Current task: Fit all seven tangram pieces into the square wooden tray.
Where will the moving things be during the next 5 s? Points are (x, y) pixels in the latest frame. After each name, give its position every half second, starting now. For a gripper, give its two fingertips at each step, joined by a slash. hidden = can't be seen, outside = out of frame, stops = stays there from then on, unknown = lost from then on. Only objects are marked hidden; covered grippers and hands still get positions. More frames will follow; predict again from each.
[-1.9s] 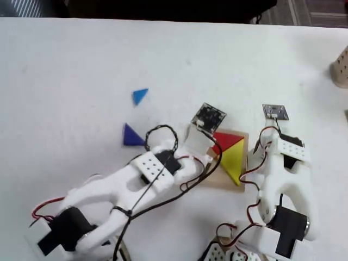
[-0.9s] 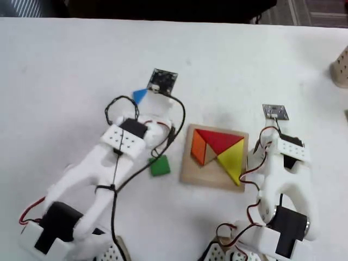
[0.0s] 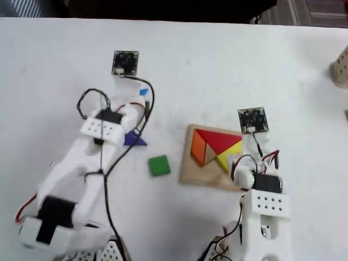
light blue small triangle: (139, 96) (139, 96) (139, 96) (139, 96) (139, 96) (139, 96) (139, 96) (143, 99) (141, 102) (146, 108) (160, 121)
left gripper: (138, 108)/(146, 109) (137, 105)/(146, 105) (136, 102)/(146, 102) (135, 100)/(148, 100) (133, 95)/(152, 96) (133, 93)/(153, 95) (134, 92)/(152, 97) (138, 94)/(148, 100) (137, 97)/(147, 103) (141, 103)/(152, 108) (156, 115)/(167, 121)
right gripper: (240, 160)/(232, 160) (245, 153)/(237, 153) (250, 147)/(242, 146) (248, 149)/(241, 149) (248, 150)/(240, 150) (248, 151)/(240, 150) (248, 151)/(240, 150) (248, 151)/(240, 150) (248, 151)/(241, 150) (249, 151)/(241, 150) (252, 152)/(245, 151)

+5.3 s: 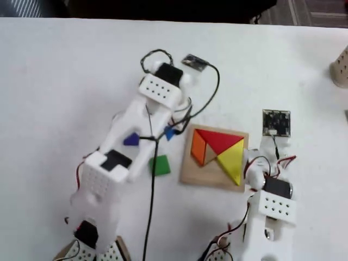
light blue small triangle: (170, 132) (183, 142) hidden hidden hidden (210, 174) (214, 173) hidden (219, 178) hidden hidden
left gripper: (166, 126)/(177, 133) (180, 138)/(190, 145) (197, 166)/(206, 174) (204, 173)/(212, 182) (203, 173)/(211, 182) (198, 167)/(206, 175) (204, 172)/(211, 180) (208, 173)/(215, 180) (213, 166)/(221, 174) (216, 171)/(222, 178) (212, 178)/(218, 185)
right gripper: (256, 153)/(249, 152) (272, 162)/(265, 159) (279, 165)/(272, 162) (278, 163)/(271, 160) (278, 162)/(271, 160) (277, 162)/(270, 159) (276, 162)/(269, 159) stops

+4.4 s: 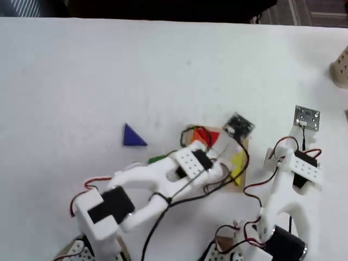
left gripper: (216, 169)/(223, 176) (213, 177)/(219, 184) (209, 184)/(215, 191) (208, 166)/(215, 172) (216, 178)/(222, 184) (212, 169)/(219, 176) (186, 147)/(194, 153) (163, 158)/(172, 165) (147, 157)/(181, 160) (149, 160)/(176, 163) (147, 161)/(168, 164)

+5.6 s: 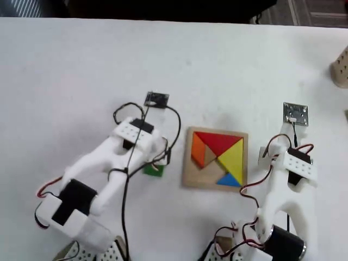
green square piece: (154, 166) (169, 163) hidden hidden hidden (217, 169) stops
left gripper: (146, 160)/(165, 165) (160, 156)/(180, 160) (193, 160)/(209, 170) (209, 164)/(223, 177) (208, 164)/(222, 179) (196, 161)/(210, 174) (192, 154)/(200, 160) (201, 161)/(208, 167) (208, 164)/(214, 170) (198, 153)/(205, 159) (163, 140)/(171, 143)
right gripper: (268, 160)/(260, 158) (268, 160)/(260, 158) (268, 160)/(260, 158) (268, 160)/(260, 158) (268, 160)/(260, 158) (268, 160)/(260, 158) (268, 160)/(260, 158) (268, 160)/(260, 158) (268, 160)/(260, 158) (265, 159)/(258, 157) (253, 153)/(245, 152)

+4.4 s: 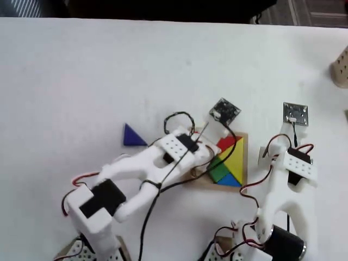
left gripper: (206, 156)/(212, 162) (170, 142)/(178, 146) (135, 129)/(143, 130) (125, 128)/(134, 128) (124, 127)/(133, 128) (124, 127)/(133, 128) (124, 127)/(133, 128) (124, 127)/(133, 128) (124, 127)/(133, 128) (124, 127)/(133, 128) (123, 134)/(135, 133)
right gripper: (268, 160)/(260, 158) (255, 154)/(248, 153) (243, 149)/(235, 149) (214, 152)/(206, 154) (208, 158)/(201, 160) (208, 155)/(200, 157) (208, 149)/(200, 151) (206, 151)/(198, 153) (202, 157)/(195, 159) (199, 163)/(192, 166) (198, 163)/(191, 166)

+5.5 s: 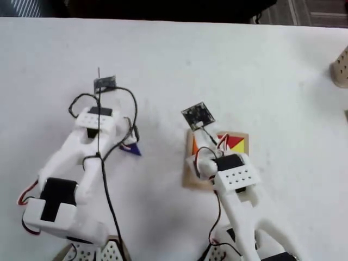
dark blue triangle: (129, 145) (129, 145) (129, 145) (129, 145) (130, 141) (148, 142) (187, 151) (207, 161) (207, 166) (206, 167) hidden
left gripper: (122, 142)/(137, 139) (121, 143)/(137, 139) (122, 143)/(138, 140) (122, 142)/(137, 140) (122, 138)/(137, 136) (141, 138)/(156, 138) (179, 147)/(193, 151) (197, 156)/(216, 162) (174, 144)/(200, 144) (130, 116)/(145, 113) (130, 114)/(139, 113)
right gripper: (199, 162)/(191, 165) (201, 161)/(193, 163) (202, 159)/(195, 162) (202, 159)/(195, 162) (202, 159)/(195, 162) (216, 156)/(209, 158) (226, 154)/(219, 155) (230, 154)/(222, 155) (229, 153)/(222, 155) (214, 158)/(206, 160) (195, 179)/(188, 184)

